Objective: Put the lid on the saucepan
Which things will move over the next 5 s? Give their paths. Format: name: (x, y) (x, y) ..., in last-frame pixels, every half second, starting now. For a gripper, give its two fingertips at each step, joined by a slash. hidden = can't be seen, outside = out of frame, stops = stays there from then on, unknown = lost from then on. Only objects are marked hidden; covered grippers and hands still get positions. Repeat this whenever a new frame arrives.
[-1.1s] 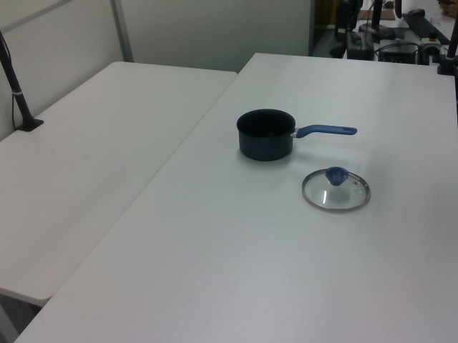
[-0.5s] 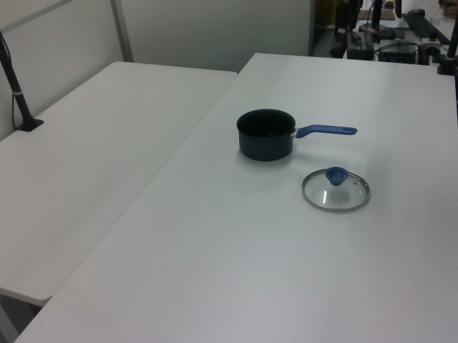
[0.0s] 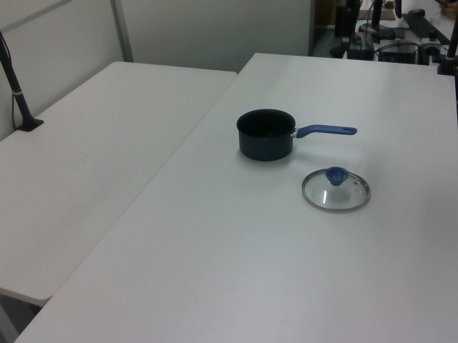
glass lid with blue knob: (336, 189) (336, 189) (336, 189) (336, 189) (335, 188) (329, 170) (305, 110) (280, 87) (267, 104) (265, 114) (264, 118)
gripper: (350, 36)/(345, 50) (350, 93)/(349, 110) (346, 135)/(344, 154) (341, 160)/(336, 180) (341, 174)/(338, 191) (338, 165)/(336, 179) (309, 94)/(304, 101) (284, 78)/(275, 83) (275, 103)/(266, 109) (274, 111)/(264, 117) (274, 109)/(261, 118)

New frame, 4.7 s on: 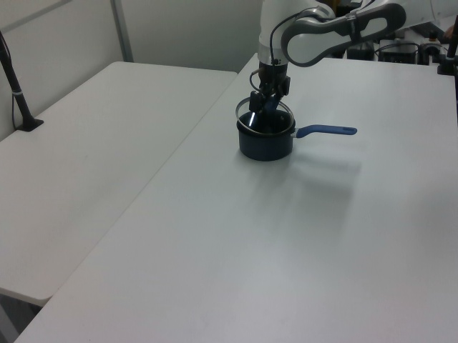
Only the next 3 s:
gripper: (273, 111)/(263, 118) (275, 108)/(260, 117) (277, 96)/(257, 108) (322, 57)/(301, 70) (361, 40)/(343, 53) (359, 39)/(348, 54) (358, 39)/(348, 53)

